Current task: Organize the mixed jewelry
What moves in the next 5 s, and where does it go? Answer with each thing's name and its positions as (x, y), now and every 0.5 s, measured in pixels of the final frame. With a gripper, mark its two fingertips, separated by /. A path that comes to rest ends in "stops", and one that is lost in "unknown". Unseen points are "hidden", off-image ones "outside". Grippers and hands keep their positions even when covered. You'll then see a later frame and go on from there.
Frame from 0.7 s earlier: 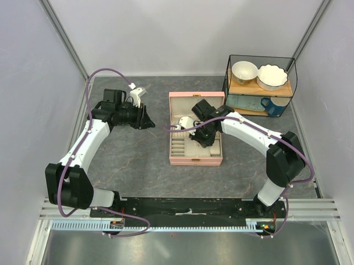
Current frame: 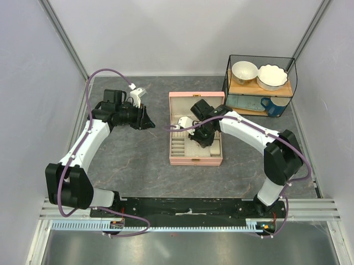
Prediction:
pink jewelry box: (196, 129) (196, 129) (196, 129) (196, 129) (196, 129) (196, 129) (196, 131) (196, 137) (196, 143) stops
robot's left gripper: (152, 124)/(155, 126) (153, 125)/(155, 126) (152, 125)/(155, 126) (142, 113)/(150, 117) (124, 99)/(140, 101) (146, 80)/(156, 85) (182, 98)/(185, 108) (179, 124)/(181, 136) (187, 132)/(193, 146) (196, 131)/(203, 148) (192, 131)/(200, 148)
robot's right gripper: (203, 146)/(203, 145) (201, 145)/(202, 140) (201, 140)/(203, 134) (216, 112)/(227, 100) (251, 89)/(273, 84) (251, 86)/(273, 82) (249, 90)/(270, 86) (246, 99)/(266, 94) (244, 102)/(264, 97) (243, 110)/(262, 104) (244, 111)/(264, 106)

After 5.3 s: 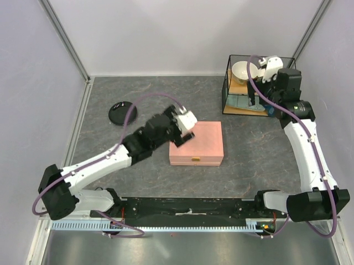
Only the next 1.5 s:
robot's left gripper: (176, 114)/(188, 131) (115, 75)/(135, 79) (109, 70)/(129, 72) (106, 65)/(126, 66)
robot's right gripper: (249, 95)/(270, 89) (254, 71)/(277, 68) (261, 58)/(285, 56) (261, 55)/(286, 54)

